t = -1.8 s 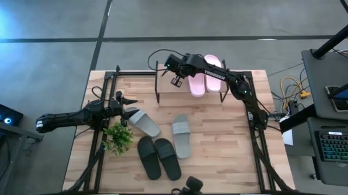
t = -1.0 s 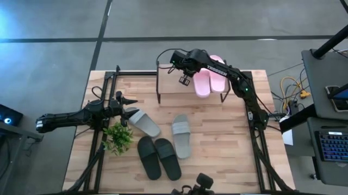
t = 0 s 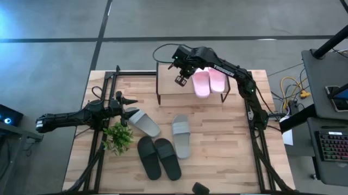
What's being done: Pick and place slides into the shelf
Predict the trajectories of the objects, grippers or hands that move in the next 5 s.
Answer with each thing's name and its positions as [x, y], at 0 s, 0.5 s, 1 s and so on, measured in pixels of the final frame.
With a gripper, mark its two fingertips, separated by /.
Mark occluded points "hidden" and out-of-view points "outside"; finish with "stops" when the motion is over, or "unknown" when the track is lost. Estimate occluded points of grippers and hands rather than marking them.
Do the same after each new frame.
robot's right gripper: [184, 75]/[184, 75] [195, 78]/[195, 78] [220, 88]/[220, 88] [219, 89]/[219, 89] [220, 92]/[220, 92] [219, 94]/[219, 94] [220, 95]/[220, 95] [212, 103]/[212, 103] [200, 107]/[200, 107] [198, 103]/[198, 103] [199, 99]/[199, 99]

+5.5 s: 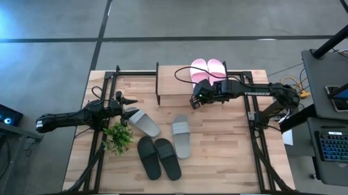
robot's left gripper: [138, 102]/[139, 109] [138, 102]/[139, 109] [138, 102]/[139, 109] [133, 97]/[133, 103] [123, 96]/[116, 99] [134, 111]/[129, 116] [135, 127]/[130, 133] [140, 146]/[137, 155] [149, 159]/[146, 168] [162, 163]/[161, 171] [161, 154]/[160, 162]
robot's right gripper: [199, 98]/[199, 98] [189, 124]/[189, 124] [178, 125]/[178, 125] [178, 128]/[178, 128] [178, 128]/[178, 128] [177, 125]/[177, 125] [180, 133]/[180, 133] [182, 139]/[182, 139] [199, 143]/[199, 143] stops

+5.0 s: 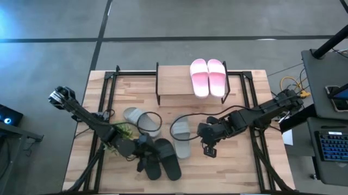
robot's left gripper: [161, 154]/[160, 162] [146, 155]/[147, 163] [145, 149]/[147, 157] [147, 152]/[149, 161] [141, 150]/[144, 159] [130, 134]/[132, 142] [122, 123]/[122, 132] stops
robot's right gripper: [202, 142]/[202, 142] [202, 141]/[202, 141] [201, 139]/[201, 139] [203, 139]/[203, 139] [198, 143]/[198, 143] [185, 154]/[185, 154] [173, 160]/[175, 155] [170, 158]/[171, 152] [167, 155]/[168, 149] [168, 158]/[168, 152] [169, 158]/[170, 152]

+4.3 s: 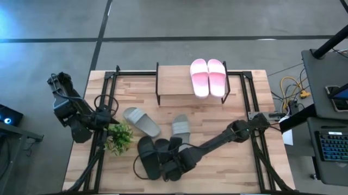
black slide sandal: [168, 159] [167, 158] [167, 158] [165, 151] [162, 143] [163, 128] [169, 109] [175, 99] [179, 90] [181, 84] [182, 77]
robot's left gripper: [119, 123]/[119, 131] [120, 124]/[120, 132] [120, 124]/[120, 132] [120, 124]/[120, 132] [120, 124]/[120, 132] [120, 122]/[121, 130] [121, 119]/[122, 128] [120, 106]/[122, 114] [114, 94]/[115, 100] stops
robot's right gripper: [167, 156]/[168, 150] [170, 158]/[170, 152] [167, 155]/[167, 149] [165, 148]/[165, 147] [161, 145]/[161, 144] [168, 115]/[168, 115] [177, 100]/[177, 100] [182, 90]/[182, 90] [182, 81]/[182, 81] [181, 72]/[181, 71] [182, 70]/[182, 70]

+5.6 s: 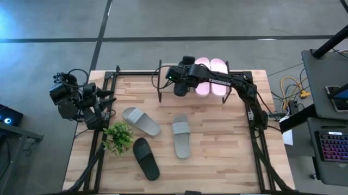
robot's right gripper: [186, 71]/[186, 71] [189, 75]/[189, 73] [190, 76]/[191, 72] [188, 79]/[190, 75] [176, 84]/[176, 84] [177, 83]/[177, 83] [182, 78]/[182, 78] [186, 78]/[186, 78] [189, 76]/[189, 76] [184, 85]/[184, 85] [169, 82]/[169, 82]

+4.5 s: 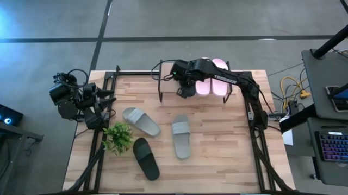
robot's left gripper: [115, 93]/[117, 99] [115, 93]/[117, 99] [115, 93]/[117, 99] [115, 93]/[117, 99] [115, 93]/[117, 99] [116, 95]/[117, 101] [121, 115]/[121, 121] [122, 119]/[123, 125] [125, 128]/[122, 136] [127, 135]/[126, 143] [141, 134]/[140, 140]
robot's right gripper: [184, 85]/[184, 85] [169, 82]/[169, 82] [174, 76]/[174, 76] [177, 76]/[177, 76] [164, 84]/[164, 84] [166, 119]/[166, 117] [161, 145]/[161, 136] [159, 155]/[159, 145] [154, 144]/[159, 137] [151, 134]/[157, 126] [153, 130]/[158, 122]

